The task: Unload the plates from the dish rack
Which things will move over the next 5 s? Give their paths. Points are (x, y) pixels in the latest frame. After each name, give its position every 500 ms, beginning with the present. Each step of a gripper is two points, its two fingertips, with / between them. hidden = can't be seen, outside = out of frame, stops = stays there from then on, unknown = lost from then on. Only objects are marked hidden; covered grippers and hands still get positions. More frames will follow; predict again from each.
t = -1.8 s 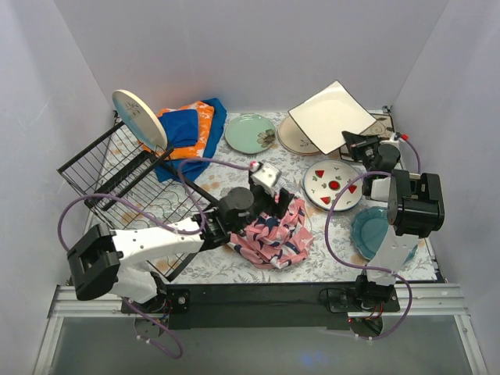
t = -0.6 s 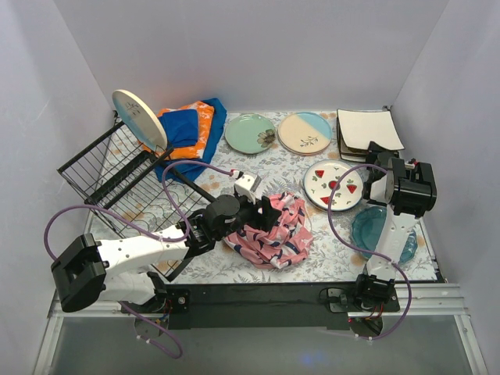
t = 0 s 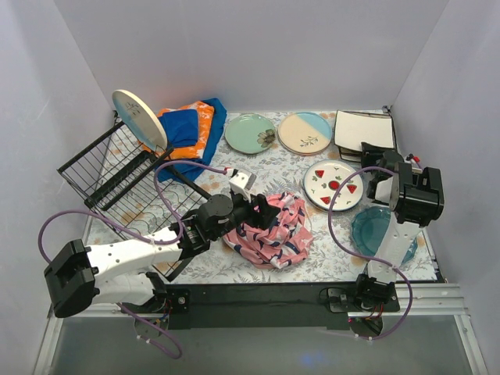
robot's left gripper: (264, 200)/(280, 209) (265, 200)/(281, 209) (265, 200)/(281, 209) (264, 199)/(280, 208) (263, 199)/(280, 207) (263, 198)/(279, 207) (262, 197)/(278, 206) (261, 197)/(278, 205) (252, 170)/(271, 175) (174, 102)/(194, 95) (129, 102)/(147, 92)
robot's right gripper: (364, 143)/(364, 149) (366, 149)/(366, 154) (367, 153)/(367, 158) (370, 155)/(371, 158) (374, 152)/(375, 154) (367, 155)/(367, 156) (368, 154)/(369, 156) (369, 154)/(370, 157) (344, 140)/(348, 143) (292, 168)/(299, 168) (294, 166)/(301, 166)

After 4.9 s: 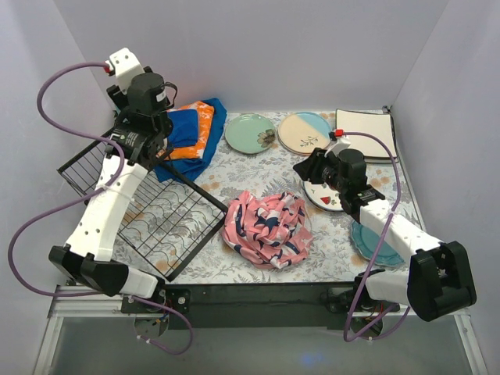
robot's left gripper: (132, 100)/(150, 91) (134, 114)/(149, 105) (130, 118)/(144, 111) (131, 115)/(141, 110) (135, 116)/(142, 112) (136, 115)/(142, 112) (136, 113)/(142, 110) (135, 108)/(141, 106) (135, 107)/(141, 104) stops
robot's right gripper: (294, 166)/(301, 166) (294, 165)/(301, 165) (295, 166)/(302, 166) (295, 166)/(302, 167) (294, 166)/(302, 167) (295, 166)/(302, 167) (245, 184)/(253, 180) (217, 207)/(224, 202) (212, 202)/(219, 197) (204, 208)/(209, 204) (205, 197)/(205, 197)

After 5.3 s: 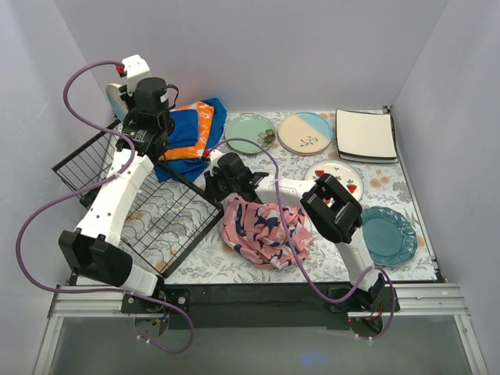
cream and blue round plate: (132, 116) (132, 114) (130, 116) (127, 122) (127, 123) (126, 123) (126, 123) (124, 119) (122, 111) (125, 108) (144, 103)
robot's left gripper: (133, 103)/(139, 101) (133, 100)/(140, 98) (129, 101)/(136, 98) (124, 85)/(126, 84) (114, 86)/(133, 75) (124, 117)/(135, 107) (128, 126)/(135, 119) (130, 124)/(134, 121) (126, 106)/(130, 104) (130, 107)/(134, 105) (152, 98)/(157, 98)

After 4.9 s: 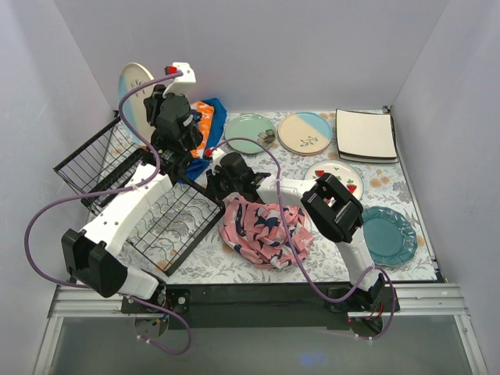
cream and blue round plate: (138, 103) (172, 102) (178, 108) (187, 113) (193, 117) (213, 128) (235, 139) (257, 147) (267, 150) (267, 142) (278, 133)
robot's left gripper: (146, 99)/(151, 99) (175, 99)/(180, 99) (183, 106)/(188, 107) (190, 110)/(194, 112) (194, 114)/(199, 115) (216, 118)/(220, 121) (247, 145)/(249, 148) (271, 156)/(271, 159) (275, 160)/(275, 162) (270, 151)/(282, 163) (276, 169)/(293, 183)
robot's right gripper: (206, 194)/(206, 194) (207, 194)/(207, 194) (210, 193)/(210, 193) (212, 194)/(212, 194) (220, 199)/(226, 196) (267, 149)/(279, 151) (288, 138)/(298, 141) (285, 141)/(293, 145) (287, 147)/(287, 147) (283, 136)/(284, 136) (308, 127)/(308, 128)

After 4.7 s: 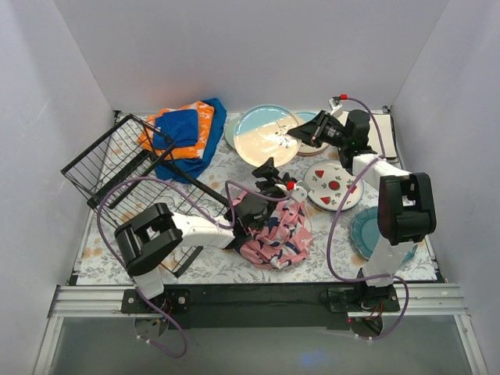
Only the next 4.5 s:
cream and blue round plate: (268, 136) (287, 131) (306, 127) (313, 126) (308, 128) (307, 130) stops
robot's left gripper: (274, 159)/(288, 173) (273, 172)/(291, 182) (255, 190)/(271, 197) (252, 185)/(269, 192) (251, 185)/(269, 192) (251, 185)/(269, 193) (250, 185)/(268, 193) (252, 187)/(270, 195) (250, 186)/(269, 193) (246, 181)/(264, 190)
robot's right gripper: (289, 131)/(289, 132) (327, 122)/(327, 123) (337, 122)/(337, 123) (331, 125)/(332, 126) (325, 128)/(326, 130) (325, 132)/(329, 136) (329, 137)/(331, 139) (328, 134)/(331, 137) (298, 166)/(321, 168) (309, 191)/(333, 189)

